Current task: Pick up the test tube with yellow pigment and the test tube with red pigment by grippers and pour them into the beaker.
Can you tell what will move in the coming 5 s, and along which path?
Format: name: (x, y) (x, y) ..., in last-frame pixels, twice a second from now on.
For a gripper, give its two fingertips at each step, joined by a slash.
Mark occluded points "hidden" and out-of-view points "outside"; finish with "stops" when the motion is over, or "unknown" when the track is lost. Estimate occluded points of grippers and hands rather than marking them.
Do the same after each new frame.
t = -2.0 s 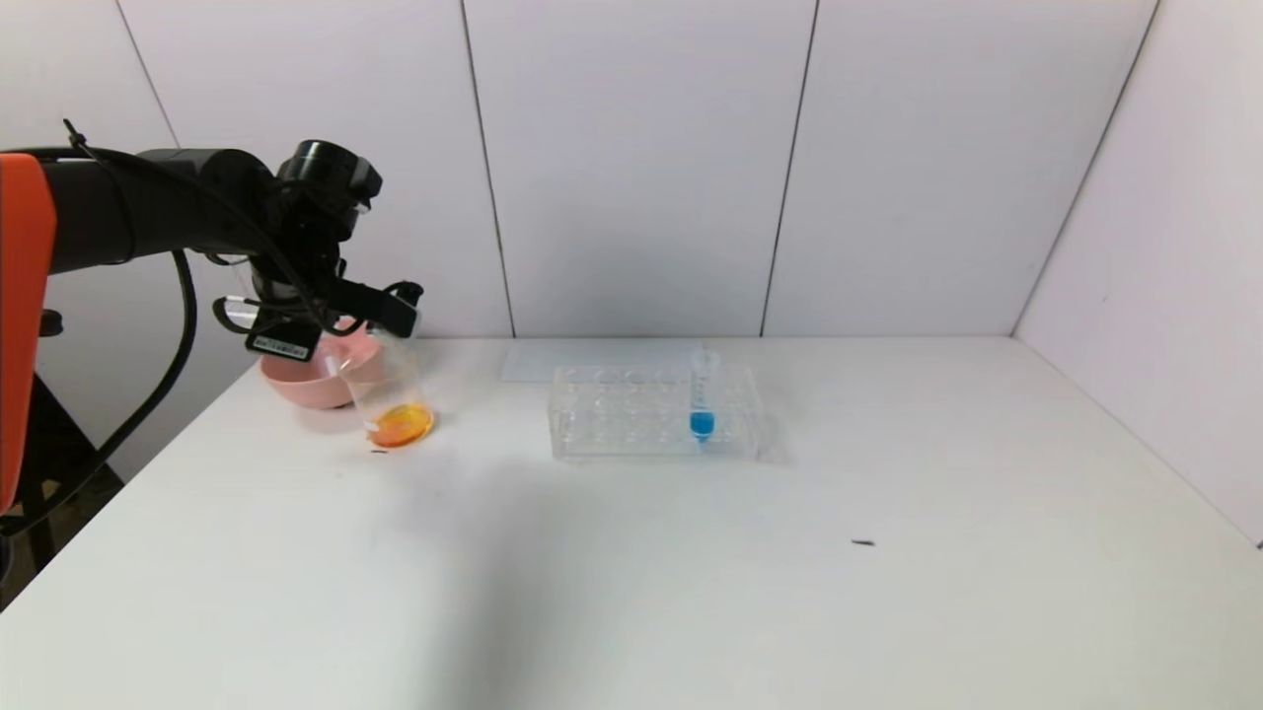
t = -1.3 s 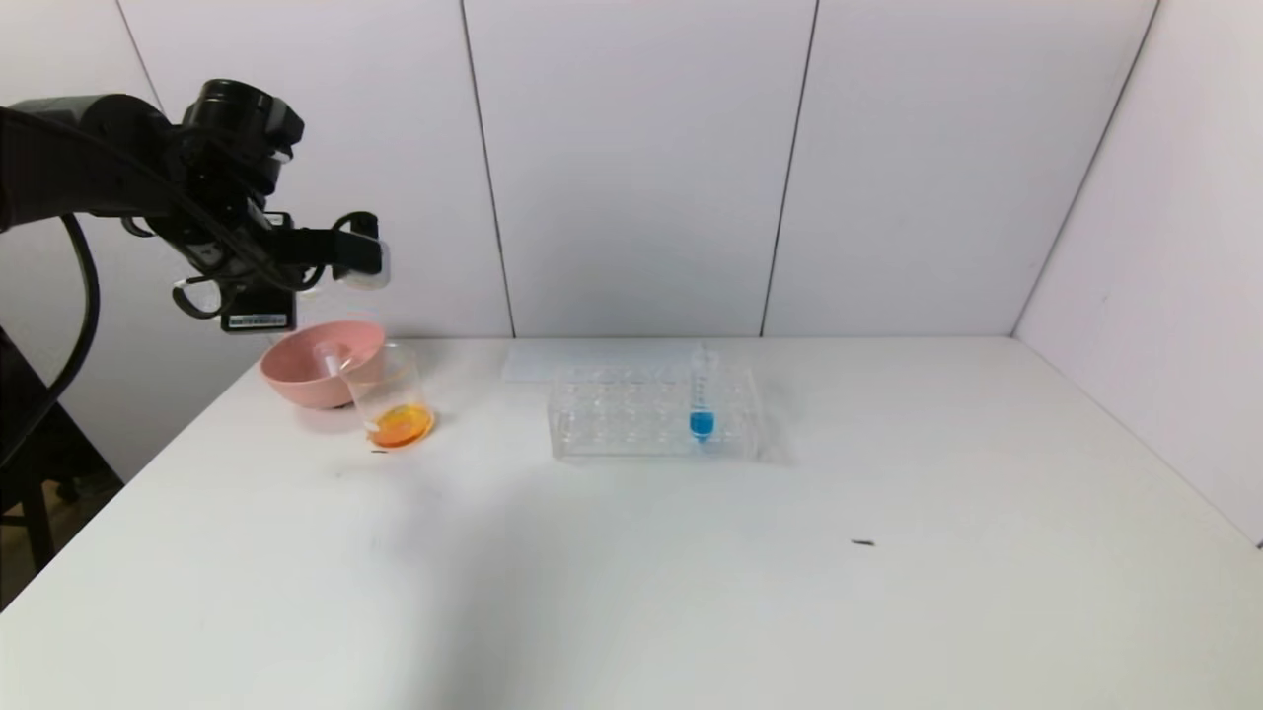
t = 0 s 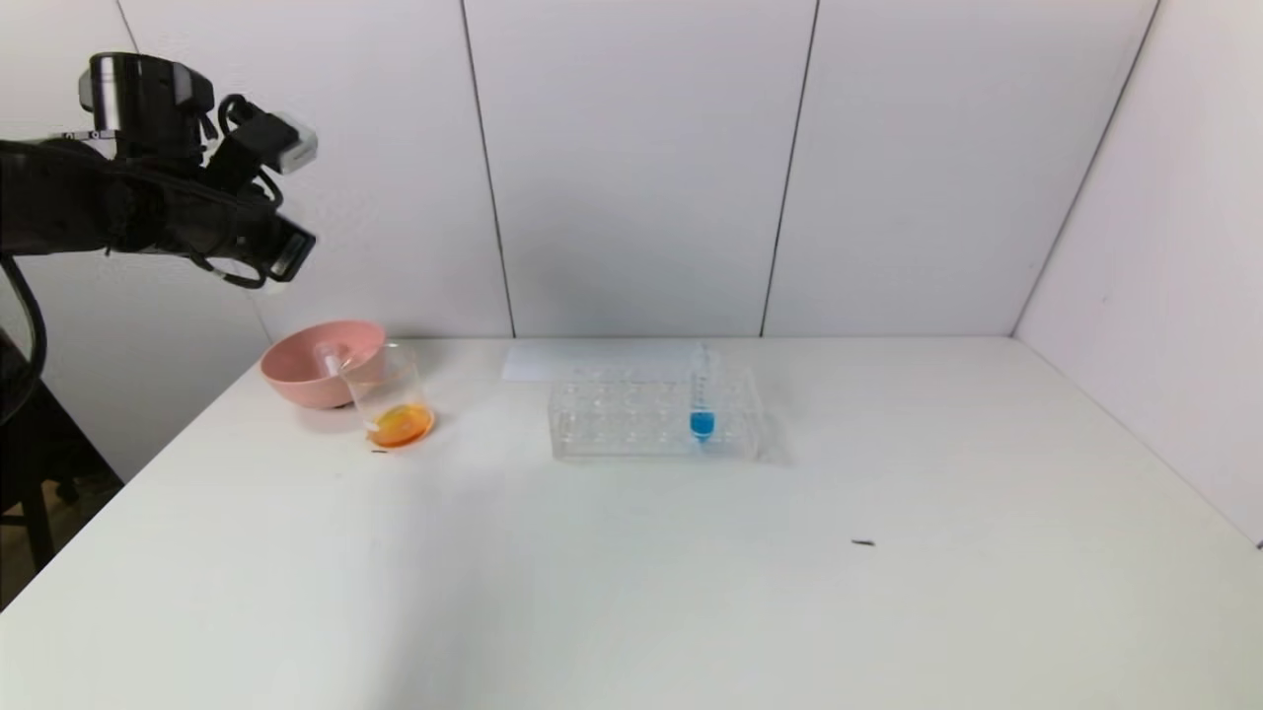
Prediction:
clear empty test tube: (241, 229) (267, 234) (289, 249) (305, 281) (314, 306) (318, 322) (321, 330) (323, 336) (329, 353) stops
robot's left gripper: (280, 229)/(300, 241) (282, 230)/(304, 237) (302, 233)/(324, 234) (308, 283)/(328, 281) (317, 305)/(337, 302) (326, 321)/(344, 318) (324, 326)/(346, 323) (297, 327)/(365, 317) (285, 324)/(361, 312) (272, 318)/(350, 306) (263, 299)/(346, 288)

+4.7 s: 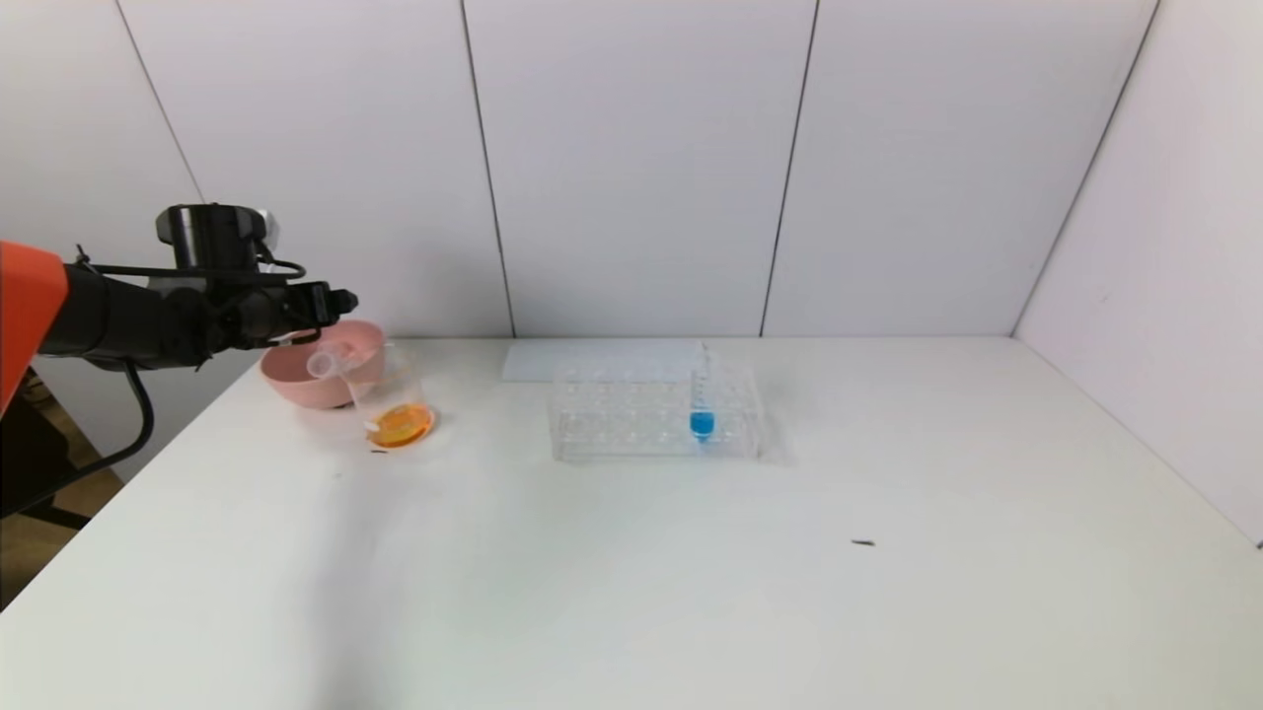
robot's left gripper: (266, 310)/(346, 299) (253, 289)/(339, 281) (227, 265)/(326, 261) (139, 246)/(265, 250) (0, 287)/(159, 305) outside/(26, 411) outside outside outside outside outside

